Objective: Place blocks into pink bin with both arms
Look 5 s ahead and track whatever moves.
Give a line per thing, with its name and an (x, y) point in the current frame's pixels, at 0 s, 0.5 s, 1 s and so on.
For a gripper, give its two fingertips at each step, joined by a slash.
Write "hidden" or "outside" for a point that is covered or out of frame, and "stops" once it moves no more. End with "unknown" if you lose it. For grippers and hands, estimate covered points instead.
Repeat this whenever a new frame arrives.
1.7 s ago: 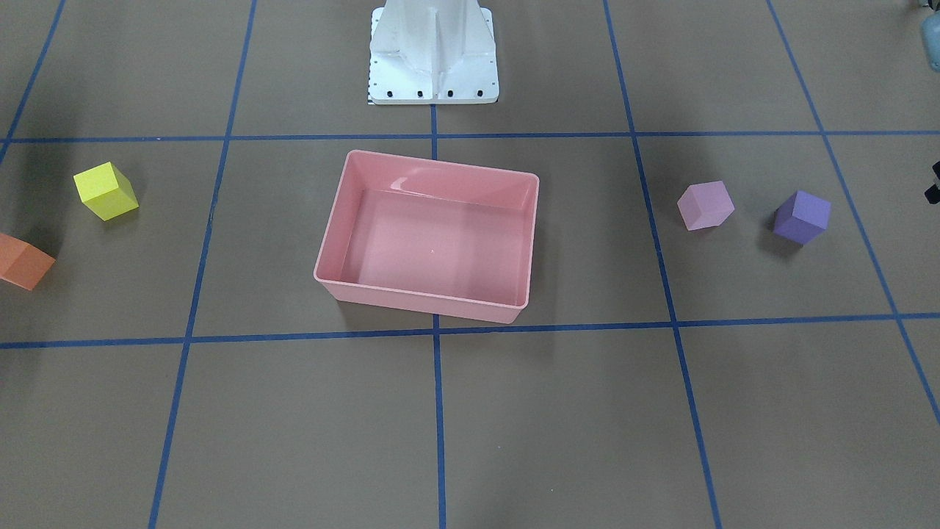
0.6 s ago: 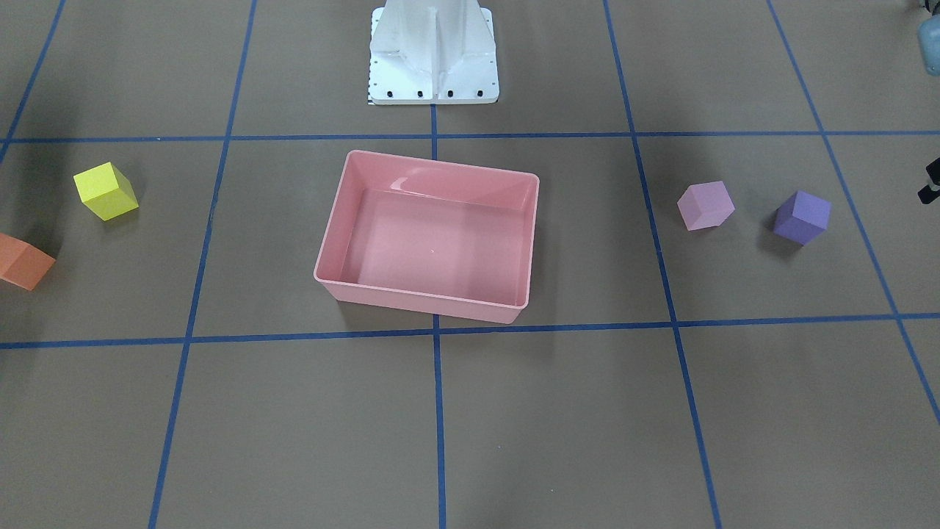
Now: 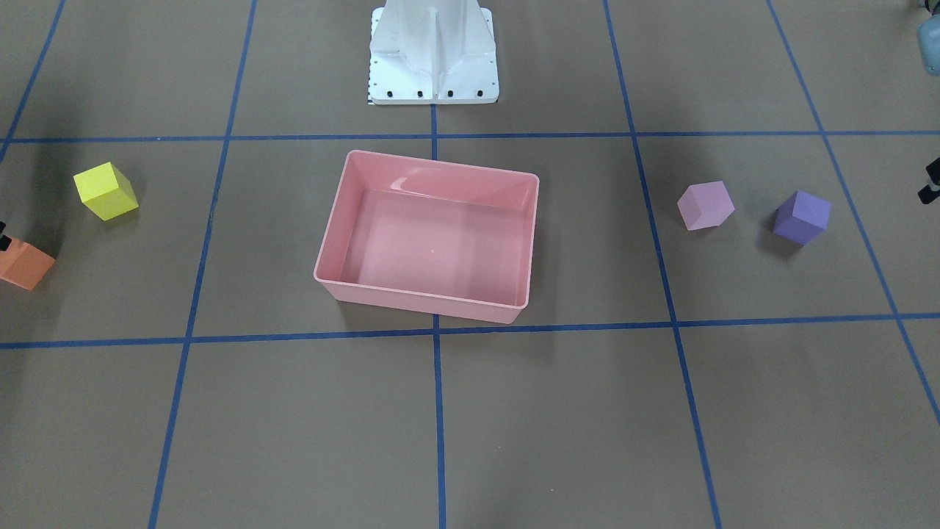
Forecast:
orange block: (22, 262) (21, 262) (21, 263) (29, 262) (50, 259) (182, 234) (313, 209) (372, 201) (386, 204) (399, 206) (405, 207)
robot's left gripper: outside/(924, 200) outside/(925, 200) outside/(925, 200) outside/(925, 200) (933, 213)/(877, 207) (882, 212)/(828, 202) (873, 212)/(820, 197) (855, 211)/(804, 198) (838, 213)/(790, 199) (825, 225)/(778, 211) (809, 228)/(778, 218)
robot's right gripper: (6, 247)/outside (29, 249)/outside (26, 252)/outside (31, 264)/outside (58, 262)/(27, 254) (188, 250)/(158, 242) (347, 211)/(318, 200) (394, 194)/(364, 185) (400, 196)/(371, 187) (407, 196)/(364, 182) (384, 198)/(337, 181)

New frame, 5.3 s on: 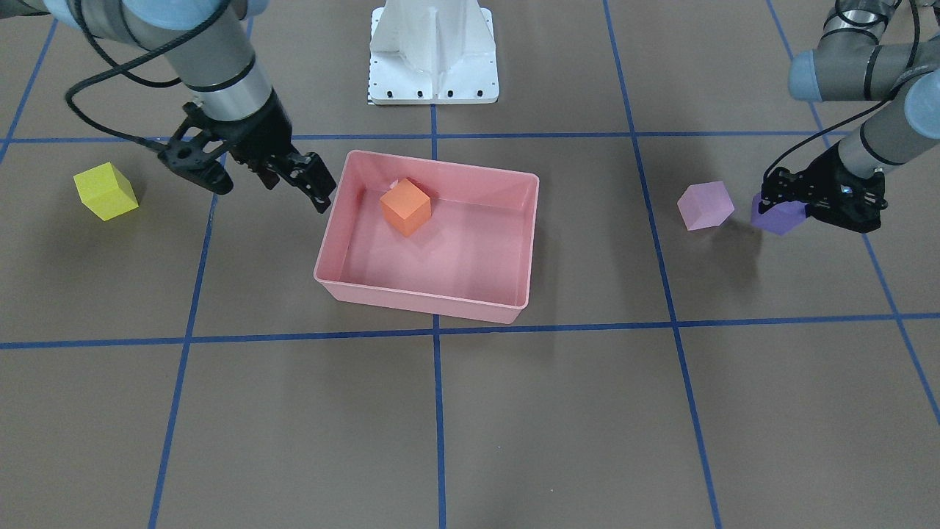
yellow block: (106, 191) (106, 191) (106, 191) (106, 191) (106, 191) (106, 191) (106, 191) (106, 191) (115, 192) (132, 194) (220, 194)
purple block: (778, 210) (699, 204) (617, 204) (534, 205) (460, 206) (461, 210) (464, 217) (466, 223) stops
robot's left gripper: (792, 220)/(761, 211) (718, 213)/(684, 208) (571, 188)/(535, 185) (484, 197)/(446, 196) (476, 210)/(440, 211) (478, 213)/(443, 215) (478, 214)/(444, 216) (480, 212)/(440, 214) (512, 198)/(457, 197) (643, 171)/(589, 167) (727, 167)/(674, 166)
robot's right gripper: (324, 208)/(276, 187) (198, 202)/(144, 186) (114, 181)/(47, 185) (96, 177)/(31, 189) (123, 176)/(65, 192) (123, 169)/(67, 185) (121, 174)/(66, 189) (123, 181)/(70, 197) (122, 187)/(87, 197) (145, 184)/(112, 194) (243, 201)/(207, 206)

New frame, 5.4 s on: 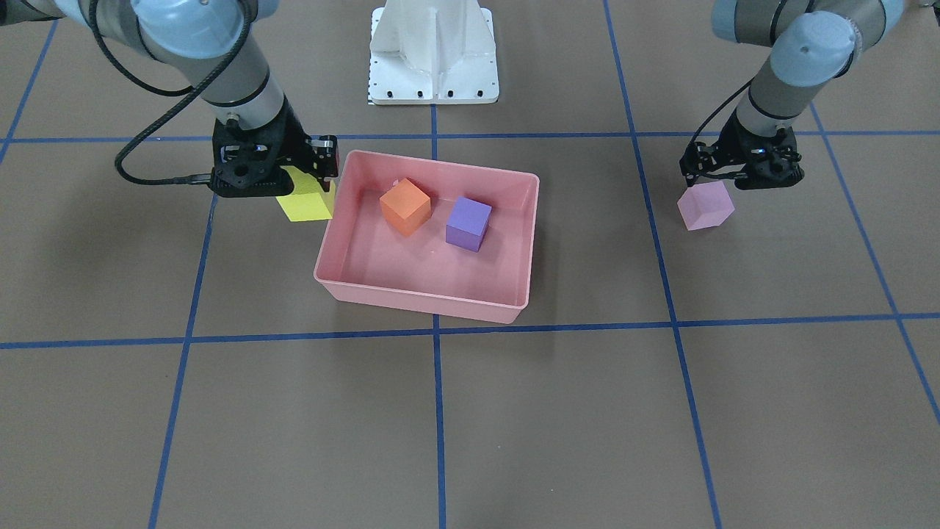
yellow block: (305, 194) (349, 199) (381, 206) (391, 215) (396, 221) (395, 223) (396, 237) (396, 251) (397, 265) stops
pink block: (705, 204) (705, 204) (703, 205) (697, 208) (689, 211) (677, 213) (609, 220) (542, 227) (474, 233) (465, 251) (459, 266)
robot's left gripper: (739, 181)/(689, 184) (733, 195)/(685, 200) (731, 200)/(684, 207) (720, 205)/(687, 210) (705, 211)/(676, 215) (676, 209)/(647, 212) (603, 199)/(571, 203) (517, 212)/(481, 218) (482, 236)/(447, 242) (479, 254)/(446, 259) (481, 257)/(445, 263)
robot's right gripper: (328, 187)/(290, 189) (375, 190)/(339, 190) (403, 200)/(368, 200) (411, 213)/(377, 212) (414, 216)/(379, 215) (416, 220)/(366, 218) (379, 215)/(324, 214) (316, 225)/(259, 222) (277, 229)/(219, 227) (266, 226)/(208, 224) (265, 226)/(208, 223)

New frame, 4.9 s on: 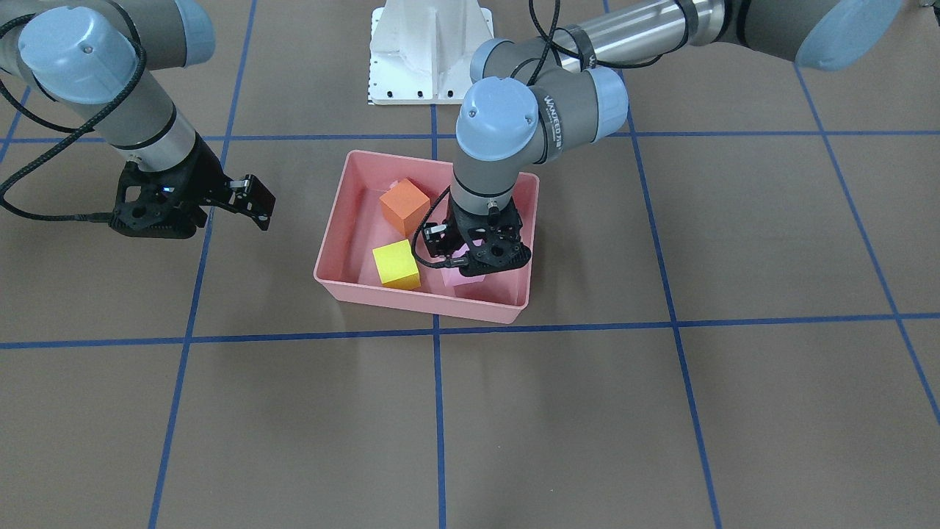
pink block: (461, 264) (453, 271) (445, 276) stops
robot's left gripper: (480, 258)/(447, 264) (487, 252)/(434, 260) (537, 233)/(478, 237) (751, 218)/(685, 212) outside/(915, 222) outside outside outside outside outside outside
robot's right gripper: (266, 225)/(208, 223) (263, 227)/(205, 224) (217, 234)/(156, 232) (72, 240)/(4, 245) outside outside outside outside outside outside outside

